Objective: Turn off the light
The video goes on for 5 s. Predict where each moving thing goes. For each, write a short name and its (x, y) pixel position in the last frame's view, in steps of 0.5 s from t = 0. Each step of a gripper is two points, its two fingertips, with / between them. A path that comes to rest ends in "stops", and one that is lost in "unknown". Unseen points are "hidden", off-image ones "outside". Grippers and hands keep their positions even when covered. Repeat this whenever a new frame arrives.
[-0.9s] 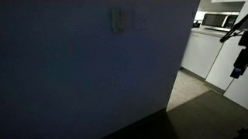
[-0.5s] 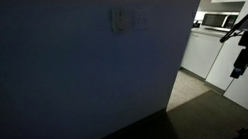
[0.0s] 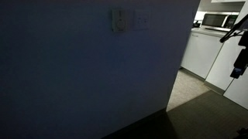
black robot gripper: (234, 77)/(236, 66) (233, 78)/(235, 66) (227, 78)/(229, 67) (218, 75)/(219, 64) (209, 70)/(208, 58) (201, 64)/(198, 52) (191, 58)/(186, 45) (188, 50)/(179, 36) (181, 37)/(171, 24) (177, 35)/(167, 21) (170, 31)/(160, 17)

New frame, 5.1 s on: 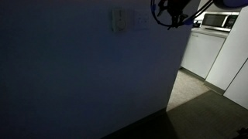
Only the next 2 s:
black robot gripper: (168, 30)/(158, 16) (159, 29)/(149, 17) (153, 25)/(144, 13) (153, 26)/(144, 14) (155, 28)/(146, 17)

